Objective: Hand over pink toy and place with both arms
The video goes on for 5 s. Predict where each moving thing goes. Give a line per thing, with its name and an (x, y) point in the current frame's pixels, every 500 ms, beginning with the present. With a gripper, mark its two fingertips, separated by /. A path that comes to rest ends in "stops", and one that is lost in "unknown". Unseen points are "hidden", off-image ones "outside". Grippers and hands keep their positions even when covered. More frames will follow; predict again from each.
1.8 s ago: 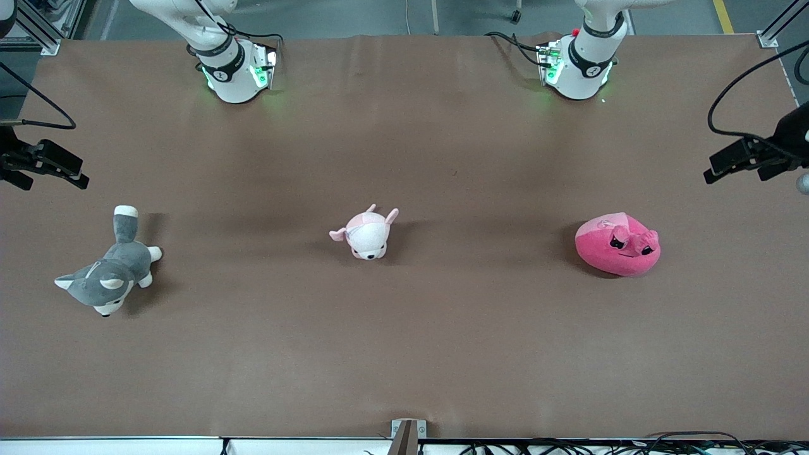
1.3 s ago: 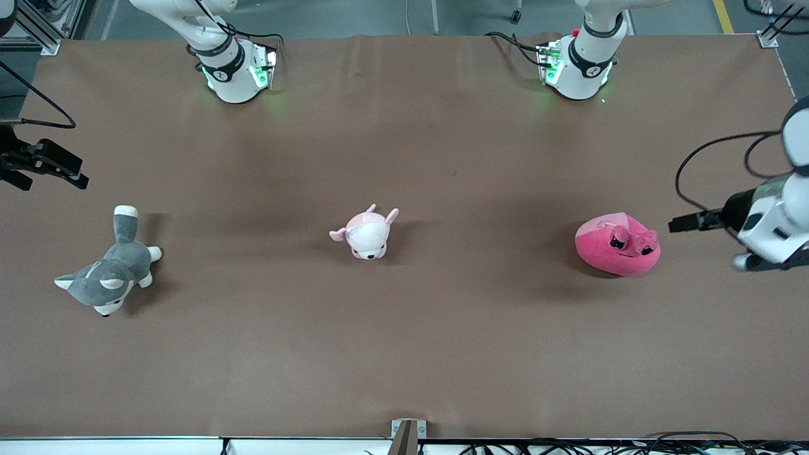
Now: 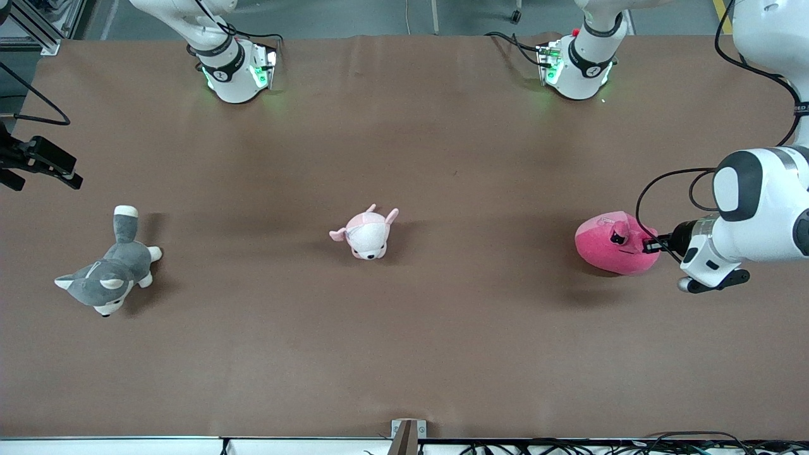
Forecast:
bright pink round plush toy: (617, 244) (617, 240) (554, 206) (465, 184) (374, 158) (339, 176) (316, 198) (313, 202) (313, 202) (315, 203) (302, 211)
robot's left gripper: (647, 244)/(651, 243) (644, 237)/(648, 236) (586, 192)/(590, 190) (493, 135)/(496, 133) (388, 127)/(392, 126) (322, 174)/(326, 174) (310, 177)/(314, 177) (311, 178)/(314, 177) (310, 178)/(314, 177) (310, 178)/(314, 178) (306, 182)/(324, 180)
robot's right gripper: (23, 186)/(77, 185) (23, 186)/(78, 184) (23, 186)/(78, 184) (21, 185)/(75, 184) (51, 183)/(95, 179) (141, 163)/(158, 153) (222, 164)/(242, 156) (254, 176)/(276, 169) (258, 177)/(284, 170) (275, 179)/(286, 175) (282, 179)/(286, 177)

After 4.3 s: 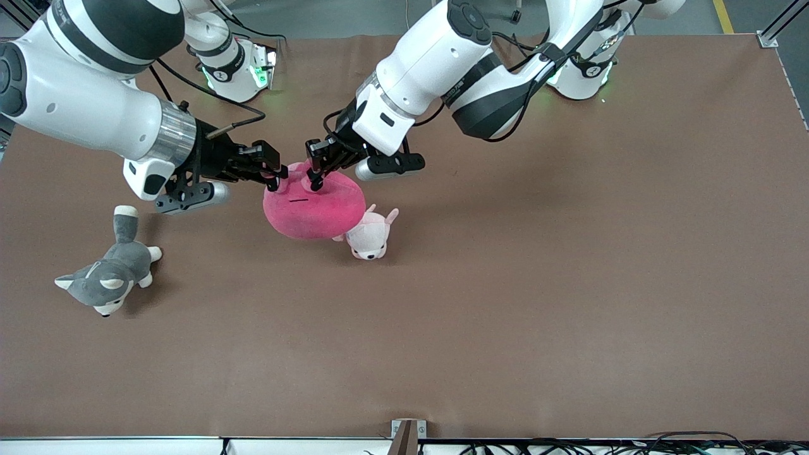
bright pink round plush toy: (313, 202) (318, 204) (270, 226) (229, 247) (226, 258) (237, 261) (236, 264) stops
robot's left gripper: (310, 178)/(314, 177) (310, 180)/(318, 179) (303, 184)/(342, 183) (385, 184)/(426, 180) (549, 195)/(592, 183) (637, 175)/(691, 168) (691, 165)/(747, 164) (699, 150)/(754, 152) (704, 152)/(761, 153) (710, 151)/(768, 152) (716, 157)/(773, 157)
robot's right gripper: (266, 178)/(287, 172) (284, 177)/(288, 176) (259, 192)/(263, 191) (206, 233)/(209, 232) (200, 246)/(202, 245) (209, 250)/(211, 249) (212, 249)/(214, 248) (162, 253)/(181, 244) (79, 223)/(125, 220) (33, 216)/(85, 217) (11, 217)/(67, 218)

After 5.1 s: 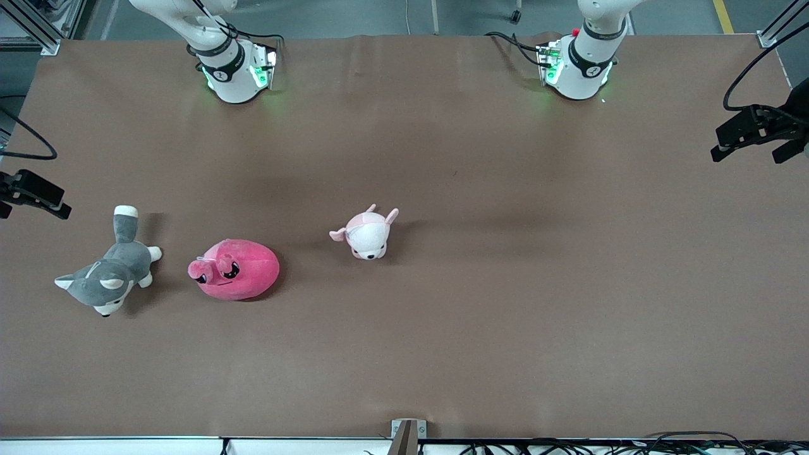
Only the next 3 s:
robot's right gripper: (10, 213)/(66, 214) (24, 194)/(78, 195) (29, 184)/(82, 184) stops

